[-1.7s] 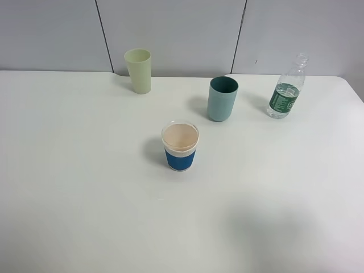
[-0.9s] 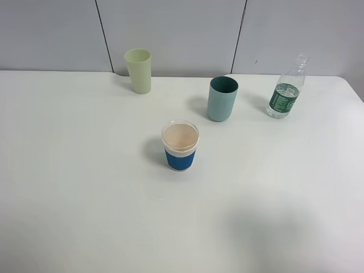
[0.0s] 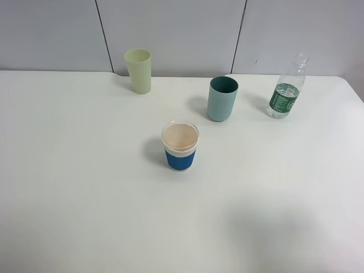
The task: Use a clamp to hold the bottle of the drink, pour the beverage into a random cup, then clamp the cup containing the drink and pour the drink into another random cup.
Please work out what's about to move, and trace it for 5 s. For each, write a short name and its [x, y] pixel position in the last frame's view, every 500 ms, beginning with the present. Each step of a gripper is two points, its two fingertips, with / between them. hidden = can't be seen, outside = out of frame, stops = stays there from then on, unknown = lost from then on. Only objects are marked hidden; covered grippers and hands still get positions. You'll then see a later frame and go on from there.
black robot gripper: outside outside outside outside outside outside [340, 95]/[343, 86] [311, 103]/[312, 95] [295, 108]/[295, 99] [285, 110]/[285, 100] [277, 107]/[281, 96]

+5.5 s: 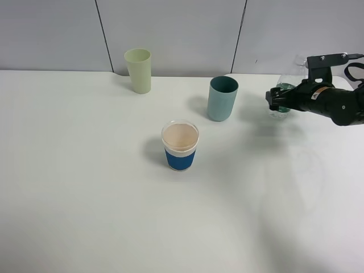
clear bottle with green label: [288, 89] [289, 90] [290, 90] [285, 77] [281, 54] [264, 55] [245, 65] [233, 73] [224, 82] stops
black robot gripper: [269, 103]/[276, 91] [270, 102]/[276, 93] [271, 102]/[277, 94] [265, 90]/[271, 81] [260, 70]/[265, 60] [247, 78]/[249, 66] [233, 94]/[232, 81] [224, 98]/[223, 84] [216, 100]/[218, 86] [218, 99]/[221, 84] [223, 95]/[223, 79]

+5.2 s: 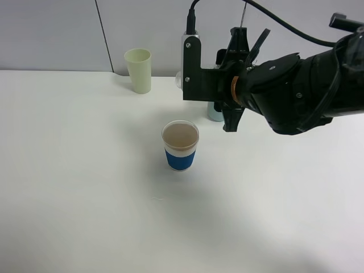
clear bottle with green label: [225, 81] [226, 79] [227, 77] [228, 76] [229, 75] [229, 75] [229, 74] [229, 73] [230, 72] stops
black robot gripper: [225, 93]/[225, 77] [229, 91]/[225, 75] [233, 89]/[226, 73] [237, 87]/[227, 72] [238, 86]/[227, 71] [238, 85]/[227, 71] [238, 84]/[227, 70] [238, 84]/[227, 69] [240, 82]/[227, 68] [241, 80]/[227, 67] [241, 79]/[227, 67]

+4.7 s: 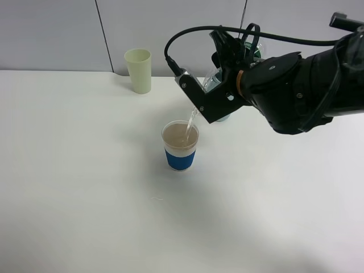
clear bottle with green label: [230, 71] [231, 70] [231, 69] [234, 68] [233, 68] [230, 69] [228, 71] [230, 67] [237, 61] [276, 36] [299, 23]
black robot gripper: [241, 79]/[227, 67] [242, 79]/[227, 67] [242, 78]/[227, 66] [244, 77]/[230, 65] [244, 76]/[229, 64] [241, 76]/[225, 66] [240, 77]/[223, 67] [229, 82]/[220, 69] [209, 93]/[217, 74] [237, 52]/[256, 34] [266, 31]/[285, 22]

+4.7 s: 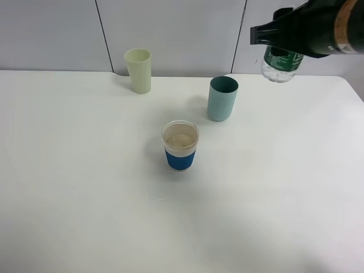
clear bottle with green label: [293, 28] [302, 21] [294, 48] [280, 72] [260, 92] [249, 112] [243, 116] [239, 117] [238, 118] stops
black robot gripper: [253, 37]/[275, 20] [272, 29]/[290, 24] [266, 66]/[278, 56] [257, 97]/[264, 84] [240, 113]/[244, 101] [233, 131]/[237, 118] [228, 137]/[231, 123] [226, 136]/[227, 121] [231, 124]/[228, 109] [236, 112]/[230, 96] [257, 91]/[249, 76]

